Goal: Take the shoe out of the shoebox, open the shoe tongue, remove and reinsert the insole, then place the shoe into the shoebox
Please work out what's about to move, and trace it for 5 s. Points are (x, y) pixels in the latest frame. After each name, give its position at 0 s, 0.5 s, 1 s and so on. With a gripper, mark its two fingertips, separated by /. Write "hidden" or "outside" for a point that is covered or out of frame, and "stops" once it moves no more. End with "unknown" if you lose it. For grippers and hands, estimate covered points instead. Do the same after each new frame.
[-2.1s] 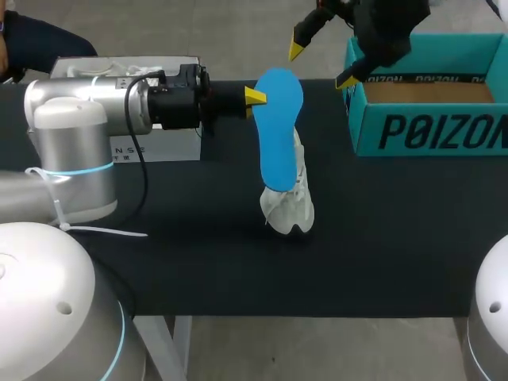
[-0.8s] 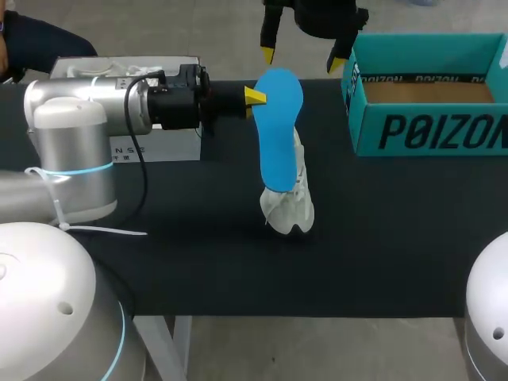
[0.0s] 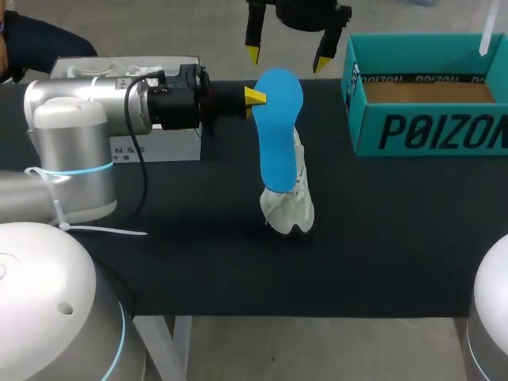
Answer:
right gripper: (256, 64)/(314, 73) (255, 64)/(314, 75) (249, 58)/(307, 74) (259, 52)/(310, 81) (274, 48)/(314, 87) (285, 43)/(315, 88) (295, 39)/(315, 89) (309, 29)/(320, 81) (316, 48)/(324, 93) (311, 71)/(318, 110) (302, 84)/(307, 116)

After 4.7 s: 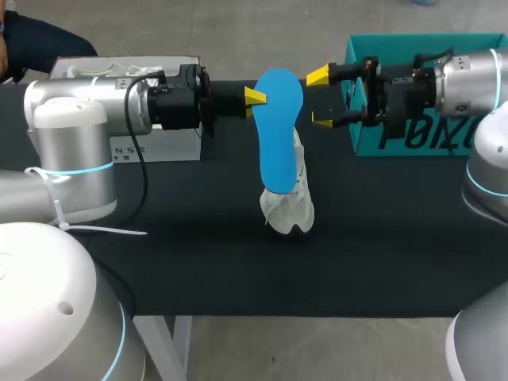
blue and black insole: (278, 128) (278, 128) (278, 128) (277, 129) (280, 129) (283, 129) (285, 128) (288, 128) (288, 123) (285, 122) (286, 107)
left gripper: (266, 99)/(263, 109) (266, 99)/(263, 109) (266, 99)/(263, 109) (266, 99)/(262, 109) (260, 91)/(256, 119) (243, 85)/(237, 129) (197, 72)/(185, 115) (148, 55)/(131, 97) (137, 53)/(120, 96) stops
right gripper: (306, 80)/(312, 119) (299, 86)/(304, 114) (292, 92)/(297, 109) (286, 96)/(290, 105) (287, 95)/(291, 104) (290, 94)/(294, 103) (291, 93)/(296, 102) (292, 91)/(298, 101) (292, 86)/(298, 96) (289, 86)/(295, 95) (286, 73)/(292, 83)

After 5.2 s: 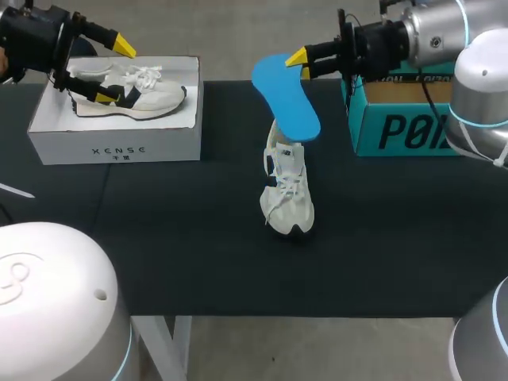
blue and black insole: (287, 97) (285, 96) (264, 85) (265, 69) (267, 63) (269, 65) (272, 60) (275, 58) (287, 60) (293, 74) (294, 82)
right gripper: (285, 64)/(290, 75) (285, 64)/(289, 75) (271, 70)/(276, 76) (276, 67)/(278, 75) (281, 72)/(279, 81) (283, 81)/(281, 87) (285, 77)/(282, 82) (287, 75)/(285, 80) (295, 79)/(292, 83) (300, 93)/(298, 97) (301, 101)/(299, 104)

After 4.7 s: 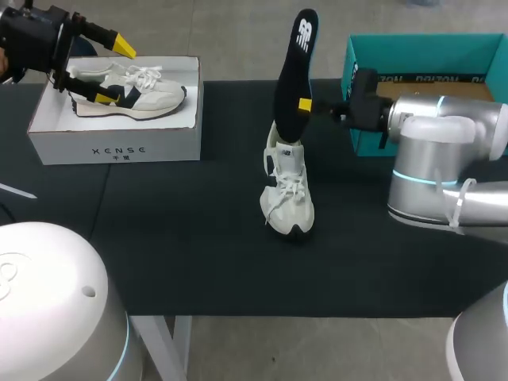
blue and black insole: (294, 81) (293, 83) (292, 86) (291, 91) (290, 101) (288, 110) (286, 119) (287, 122) (288, 122) (286, 122) (286, 135)
right gripper: (301, 100)/(299, 103) (301, 101)/(299, 104) (300, 102)/(298, 106) (300, 106)/(297, 110) (299, 116)/(296, 120) (298, 125)/(295, 130) (294, 136)/(291, 141) (294, 139)/(291, 144) (299, 128)/(291, 135) (293, 122)/(287, 128) (290, 135)/(287, 140)

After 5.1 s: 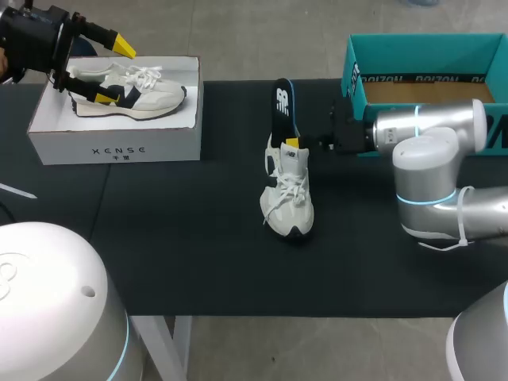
blue and black insole: (286, 138) (288, 139) (288, 146) (288, 154) (288, 159) (289, 165) (291, 169) (291, 172) stops
right gripper: (290, 138)/(287, 144) (294, 120)/(287, 125) (294, 117)/(285, 123) (293, 119)/(284, 126) (288, 117)/(282, 123) (287, 127)/(283, 131) (290, 129)/(285, 134) (289, 130)/(284, 135) (287, 131)/(283, 136) (289, 129)/(282, 135) (291, 126)/(279, 134)

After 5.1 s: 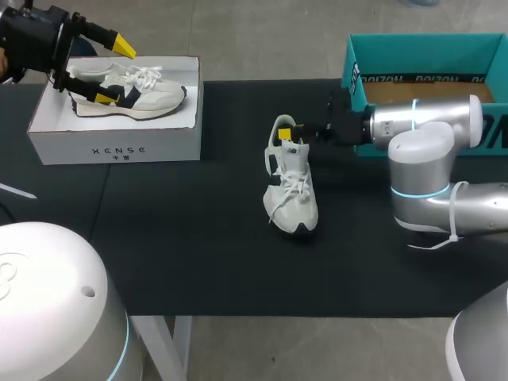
right gripper: (291, 126)/(279, 134) (295, 124)/(282, 132) (299, 120)/(285, 129) (301, 113)/(293, 120) (303, 109)/(300, 112) (299, 114)/(297, 118) (295, 117)/(293, 121) (298, 123)/(295, 126) (301, 129)/(298, 130) stops

